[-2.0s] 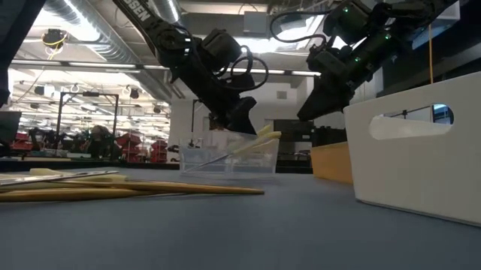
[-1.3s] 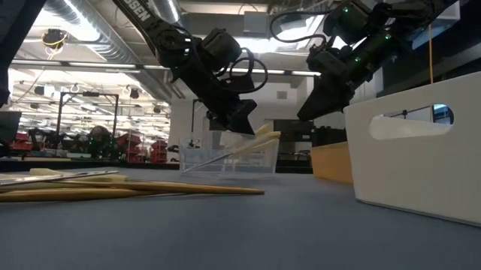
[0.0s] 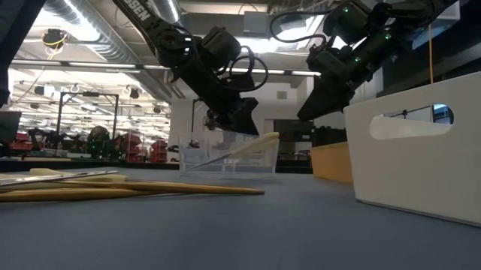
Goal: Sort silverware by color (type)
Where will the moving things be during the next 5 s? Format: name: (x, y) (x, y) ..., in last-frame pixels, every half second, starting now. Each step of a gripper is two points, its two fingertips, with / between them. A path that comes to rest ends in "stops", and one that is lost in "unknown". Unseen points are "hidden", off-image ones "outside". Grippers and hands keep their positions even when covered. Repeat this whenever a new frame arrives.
robot's left gripper: (250, 135)/(257, 137) (252, 112)/(260, 111) (233, 104)/(243, 98) (182, 113)/(194, 104) (138, 99)/(152, 82) (8, 60)/(23, 24) outside outside outside outside outside

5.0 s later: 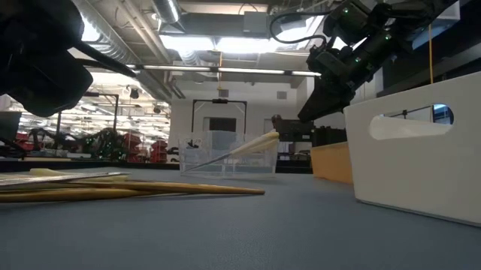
cream-handled knife: (18, 181) (11, 170) (16, 125) (56, 82) (104, 62) (179, 48) (235, 37) (263, 27) (271, 26) stops
robot's left gripper: outside outside outside outside/(8, 63) (83, 64)/(95, 50) (177, 69)/(186, 57) (249, 43)/(255, 33) (272, 32)/(277, 22) stops
robot's right gripper: (299, 117)/(301, 120) (299, 117)/(301, 120) (299, 117)/(301, 120) (299, 116)/(302, 121) (287, 84)/(285, 96) (297, 49)/(283, 57) (307, 7)/(287, 8) (291, 23)/(274, 16) (279, 43)/(266, 32) (277, 59)/(265, 47) (274, 55)/(267, 48)

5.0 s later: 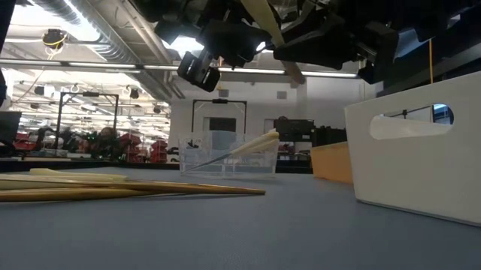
cream-handled knife: (272, 29) (275, 32) (279, 39) (278, 38) (276, 36) (273, 33) (274, 29) (292, 14) (318, 4) (327, 3) (337, 2)
robot's left gripper: (271, 31)/(276, 21) (271, 31)/(276, 21) (271, 34)/(277, 23) (276, 41)/(282, 27) (269, 38)/(273, 26) (264, 39)/(269, 27) (263, 50)/(268, 39) (265, 65)/(268, 56) (266, 60)/(268, 53) (289, 2)/outside outside
robot's right gripper: (274, 55)/(267, 48) (272, 53)/(269, 49) (272, 54)/(271, 53) (271, 51)/(270, 50) (267, 46)/(266, 45) (259, 32)/(258, 31) (264, 35)/(264, 34) (271, 5)/(270, 4) outside outside outside

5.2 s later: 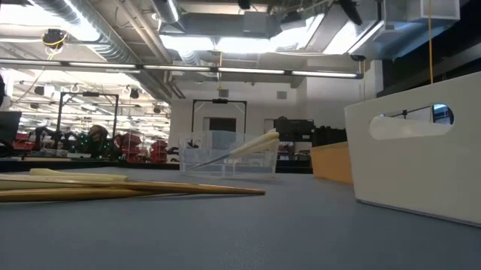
cream-handled knife: (341, 2) (333, 2) (327, 3) (327, 2) (319, 3) (314, 4) (305, 13) (282, 36) (259, 66) (238, 96) (218, 115)
robot's left gripper: outside outside outside outside outside outside outside (285, 11)/(286, 9) (266, 47)/(266, 45) (245, 81)/(246, 79) (232, 98)/(232, 97)
robot's right gripper: outside outside outside outside outside outside outside (323, 4)/(322, 10) (325, 11)/(323, 16) stops

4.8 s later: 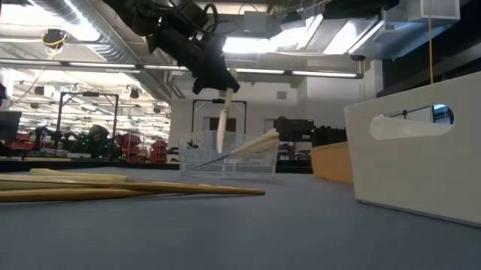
cream-handled knife: (225, 110) (207, 123) (208, 122) (218, 132) (232, 149) stops
robot's left gripper: (238, 90)/(239, 89) (225, 105)/(225, 104) (227, 106)/(227, 106) (231, 113)/(232, 112) (232, 115)/(233, 115) (232, 116)/(234, 114) (227, 99)/(231, 93) (199, 72)/(200, 61) (161, 54)/(160, 33) (199, 59)/(194, 38) (197, 146)/(192, 142)
robot's right gripper: (326, 10)/(323, 16) (329, 20)/(326, 25) (330, 25)/(326, 30) stops

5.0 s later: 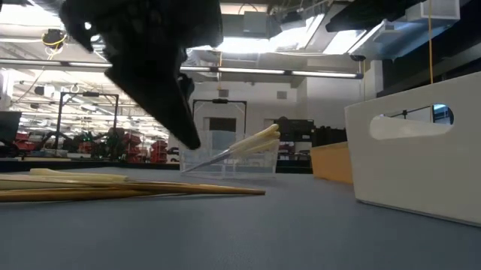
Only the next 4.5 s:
gold knife: (137, 187) (137, 187) (137, 187) (137, 187) (137, 187) (142, 186) (151, 180) (162, 171) (184, 155) (215, 120)
cream-handled knife: (49, 184) (49, 184) (49, 184) (49, 184) (49, 184) (67, 183) (81, 182) (90, 181) (94, 181) (94, 181)
robot's left gripper: (197, 146)/(192, 142) (193, 164)/(188, 163) (190, 184)/(184, 187) (186, 192)/(180, 197) (186, 192)/(180, 198) (185, 193)/(182, 196) (184, 194)/(184, 194) (193, 181)/(193, 181) (224, 156)/(224, 156) (250, 112)/(251, 112)
robot's right gripper: (331, 24)/(327, 29) (331, 24)/(327, 29) (331, 24)/(327, 29) (331, 24)/(327, 29) (331, 23)/(327, 29) (331, 23)/(327, 29) (331, 23)/(327, 29) (331, 23)/(327, 29) (331, 24)/(327, 29) outside/(324, 3)

